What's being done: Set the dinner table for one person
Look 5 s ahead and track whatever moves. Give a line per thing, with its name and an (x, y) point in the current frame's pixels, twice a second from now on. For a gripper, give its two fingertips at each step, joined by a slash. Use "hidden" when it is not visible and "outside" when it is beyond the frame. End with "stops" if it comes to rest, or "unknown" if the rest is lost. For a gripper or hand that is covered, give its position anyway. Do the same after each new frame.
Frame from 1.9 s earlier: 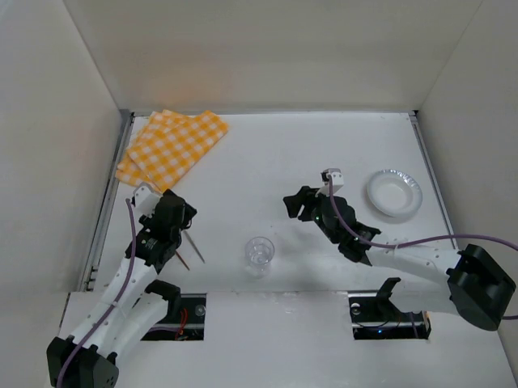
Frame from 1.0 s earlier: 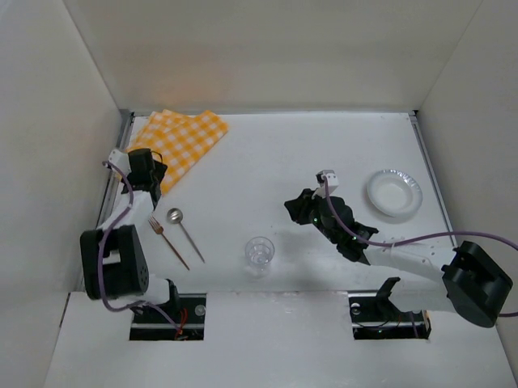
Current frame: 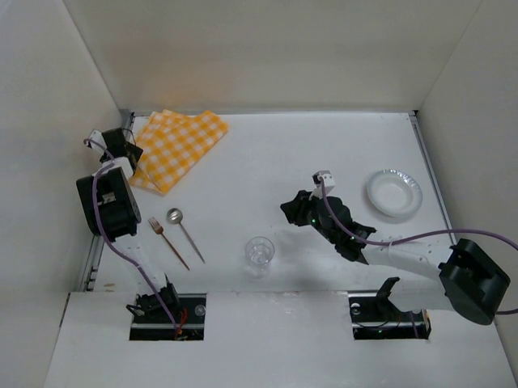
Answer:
orange checkered cloth: (171, 150) (179, 150) (231, 137) (267, 154) (274, 159) (273, 159) (273, 159) (272, 159) (269, 159) stops
robot's left gripper: (130, 164)/(136, 154) (139, 146)/(139, 145) (271, 109)/(273, 109) (268, 154)/(277, 154) (222, 194)/(234, 188) (216, 202)/(218, 200) (204, 201)/(211, 195) (220, 202)/(224, 199) (207, 196)/(208, 195) (200, 197)/(210, 188) (199, 197)/(209, 189)
robot's right gripper: (282, 204)/(288, 204) (282, 204)/(288, 203) (295, 196)/(302, 197) (316, 186)/(330, 192) (330, 185)/(333, 187) (336, 189)/(344, 195) (357, 195)/(367, 206) (339, 187)/(348, 195) (345, 182)/(354, 192) (393, 186)/(399, 202) (407, 203)/(411, 221)

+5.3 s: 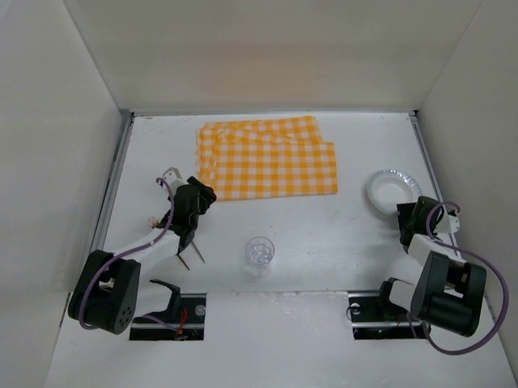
white plate: (394, 193) (393, 190) (332, 166) (274, 148) (260, 154) (263, 158) stops
clear drinking glass: (260, 252) (260, 252) (260, 252) (260, 252) (260, 252) (260, 252) (260, 252) (259, 252) (264, 194) (283, 147) (301, 115)
robot's right gripper: (402, 206)/(405, 221) (405, 206)/(405, 206) (343, 158)/(343, 158) (289, 156)/(289, 157) (279, 161)/(279, 161) (280, 155)/(289, 167) (285, 195)/(287, 195) (265, 242)/(276, 236) (271, 205)/(271, 205) (315, 119)/(315, 119) (315, 112)/(315, 112)

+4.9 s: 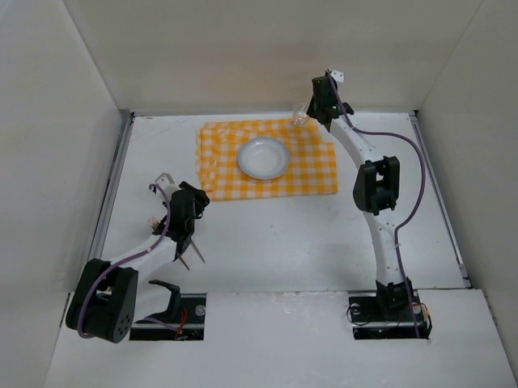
silver spoon: (186, 234) (186, 234) (186, 234) (186, 234) (186, 234) (186, 234) (186, 234) (211, 214) (254, 183) (296, 173) (306, 182)
robot's left gripper: (194, 198)/(202, 191) (193, 198)/(202, 191) (193, 199)/(202, 190) (182, 195)/(193, 186) (181, 229)/(194, 221) (187, 243)/(196, 236) (187, 244)/(192, 241) (189, 236)/(191, 235) (266, 175)/(269, 175) (301, 166)/(304, 165) (312, 156)/(313, 156)
robot's right gripper: (316, 112)/(316, 112) (315, 118)/(316, 119) (311, 117)/(322, 120) (331, 107)/(340, 110) (308, 208)/(309, 208) (297, 209)/(300, 209) (295, 209)/(299, 209) (296, 207)/(307, 206) (331, 193)/(345, 200) stops

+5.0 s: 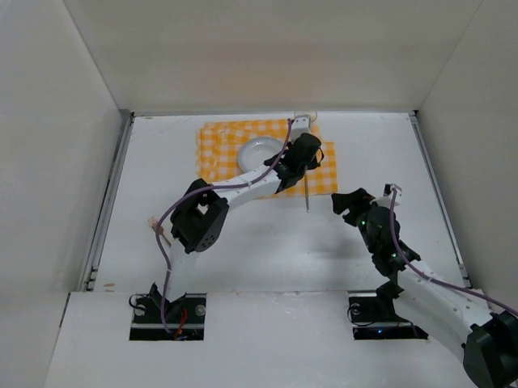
silver spoon: (306, 182) (305, 182) (305, 181) (307, 175) (301, 158) (300, 163) stops
robot's left gripper: (312, 156)/(313, 156) (303, 185)/(307, 185) (304, 186)/(306, 186) (309, 181)/(311, 181) (298, 159)/(301, 159) (301, 165)/(303, 165) (300, 167)/(305, 166) (288, 165)/(302, 163) (178, 220)/(191, 211) (168, 246)/(176, 239) (170, 252)/(177, 244)

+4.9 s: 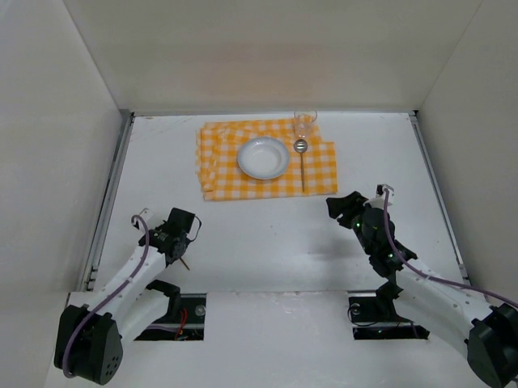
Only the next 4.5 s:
copper fork: (168, 242) (169, 242) (175, 229) (202, 172) (224, 146) (227, 153) stops
robot's left gripper: (171, 252)/(178, 244) (171, 255)/(176, 249) (173, 243)/(175, 241) (212, 169)/(214, 168) (224, 152)/(226, 152) (227, 159)/(229, 159) (224, 162)/(231, 161) (197, 146)/(226, 139) (200, 229)/(225, 218) (199, 235)/(223, 222)

